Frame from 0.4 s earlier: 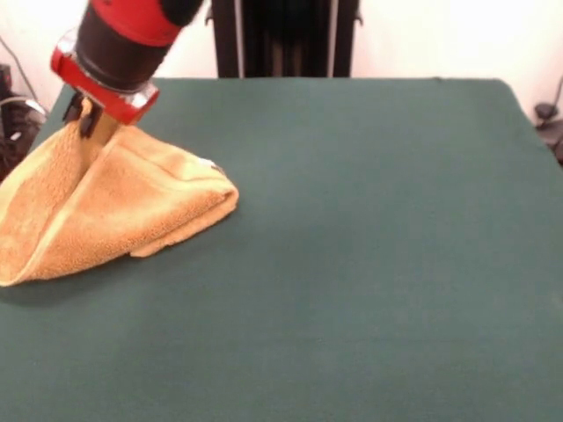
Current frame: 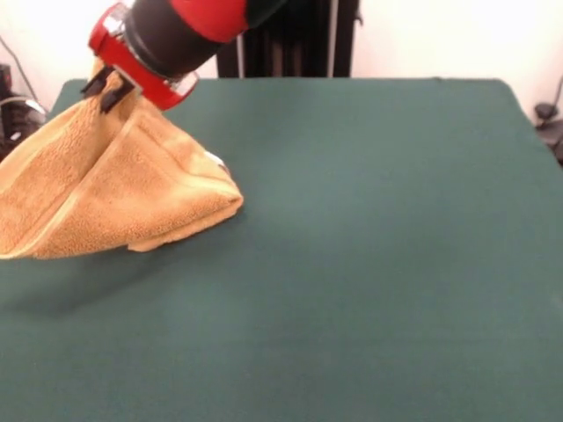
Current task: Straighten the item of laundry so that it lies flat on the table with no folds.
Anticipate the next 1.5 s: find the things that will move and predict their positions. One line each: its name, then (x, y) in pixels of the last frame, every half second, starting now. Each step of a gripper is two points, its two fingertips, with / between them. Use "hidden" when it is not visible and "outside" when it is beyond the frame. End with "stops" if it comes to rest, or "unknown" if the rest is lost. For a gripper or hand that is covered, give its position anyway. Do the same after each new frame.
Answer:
orange towel: (107, 179) (100, 160) (100, 124) (133, 146)
gripper: (94, 104)/(94, 104) (92, 79)/(92, 79) (104, 32)/(104, 32) (129, 22)/(129, 22)

